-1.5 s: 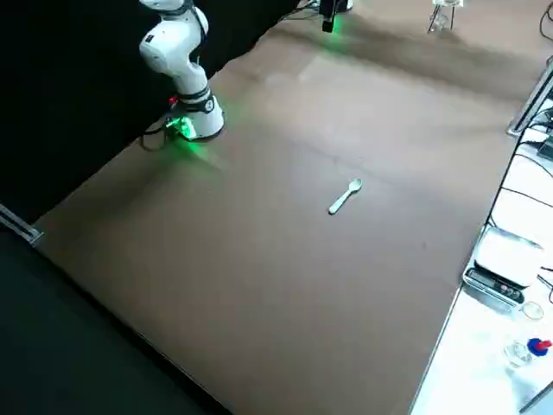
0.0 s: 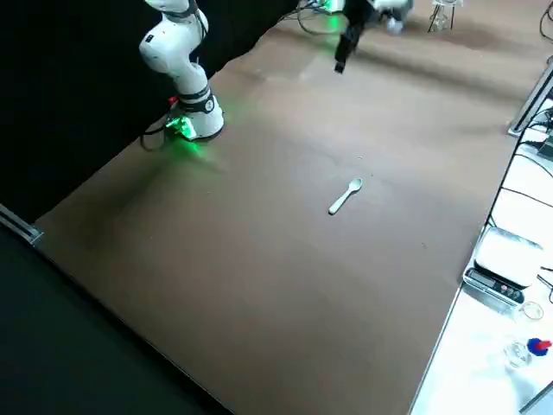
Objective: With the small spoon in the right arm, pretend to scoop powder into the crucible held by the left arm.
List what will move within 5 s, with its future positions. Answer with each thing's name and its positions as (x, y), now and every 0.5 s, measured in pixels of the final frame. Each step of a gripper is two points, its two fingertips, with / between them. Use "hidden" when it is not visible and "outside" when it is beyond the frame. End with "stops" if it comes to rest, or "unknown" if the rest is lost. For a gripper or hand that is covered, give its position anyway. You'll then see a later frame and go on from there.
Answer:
left gripper: (339, 72)/(340, 48) (344, 91)/(339, 66) (349, 109)/(338, 84) (353, 130)/(336, 104) (353, 151)/(331, 127) (353, 168)/(328, 148) (353, 186)/(326, 169) (352, 200)/(324, 187) (349, 207)/(324, 196) (347, 210)/(326, 201) (346, 213)/(328, 206)

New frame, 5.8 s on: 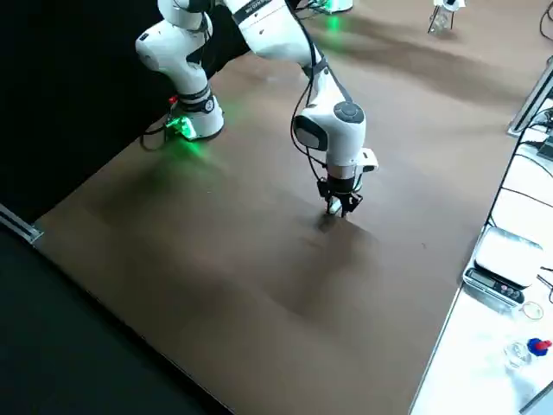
small white spoon: (346, 196) (346, 196) (346, 194) (347, 189) (347, 183) (353, 152) (360, 112) (365, 93) (368, 81) (373, 74) (378, 74)
left gripper: (343, 217)/(328, 212) (343, 216)/(329, 211) (342, 212)/(330, 208) (340, 205)/(331, 201) (338, 198)/(332, 194) (342, 164)/(337, 159) (347, 119)/(343, 113) (351, 96)/(348, 91) (355, 82)/(353, 76) (360, 72)/(359, 67) (365, 72)/(365, 67)

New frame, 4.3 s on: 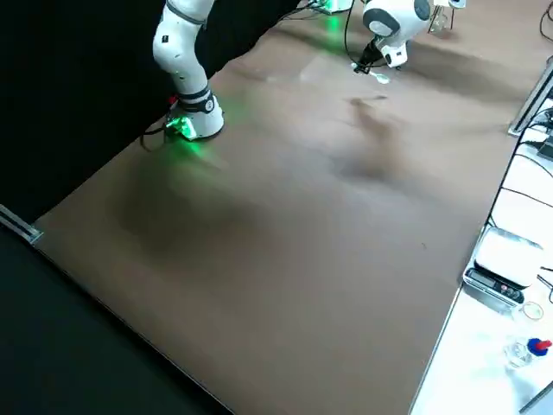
small white spoon: (371, 73) (376, 74) (382, 74) (390, 72) (398, 69) (398, 53) (397, 36) (401, 31) (405, 25) (409, 20) (412, 22)
small white crucible: (457, 3) (457, 3) (457, 3) (455, 3) (453, 3) (444, 14) (435, 27) (431, 29) (428, 32) stops
left gripper: (358, 72)/(357, 67) (363, 72)/(363, 67) (369, 73)/(369, 67) (376, 71)/(377, 66) (383, 70)/(384, 64) (382, 56)/(384, 50) (380, 39)/(382, 33) (384, 33)/(386, 27) (388, 27)/(390, 21) (392, 22)/(393, 16) (393, 21)/(396, 15)
right gripper: (456, 3)/(455, 0) (456, 3)/(455, 0) (456, 3)/(455, 0) (455, 3)/(453, 0) (453, 3)/(451, 0) (445, 14)/(443, 10) (435, 27)/(433, 22) (432, 29)/(430, 24) (429, 32)/(428, 26) stops

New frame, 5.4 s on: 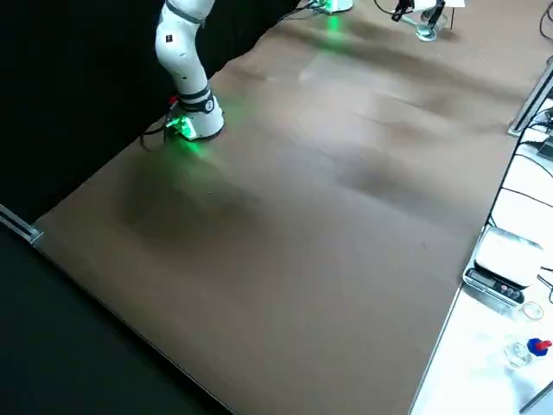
small white spoon: (414, 23) (416, 22) (418, 21) (419, 21) hidden hidden hidden hidden (386, 113) (370, 152) (356, 183)
left gripper: (395, 21)/(397, 15) (397, 19)/(400, 13) (400, 18)/(402, 12) (402, 16)/(405, 11) (405, 16)/(408, 11) (405, 21)/(407, 16) (403, 31)/(404, 25) (385, 72)/(385, 65) (368, 113)/(367, 107) (355, 160)/(351, 153) (344, 196)/(338, 189)

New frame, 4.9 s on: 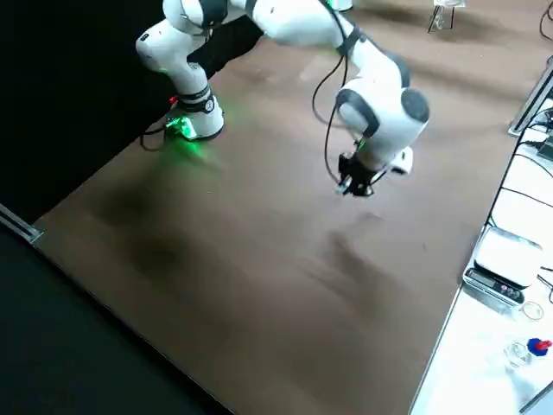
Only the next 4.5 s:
small white spoon: (358, 182) (353, 188) (348, 195) (344, 201) stops
left gripper: (345, 194)/(340, 187) (340, 201)/(335, 194) (336, 209)/(331, 202) (334, 215)/(327, 205) (340, 212)/(324, 192) (343, 166)/(332, 142) (346, 120)/(339, 92) (345, 87)/(342, 60) (341, 63)/(342, 41) (333, 54)/(335, 35)

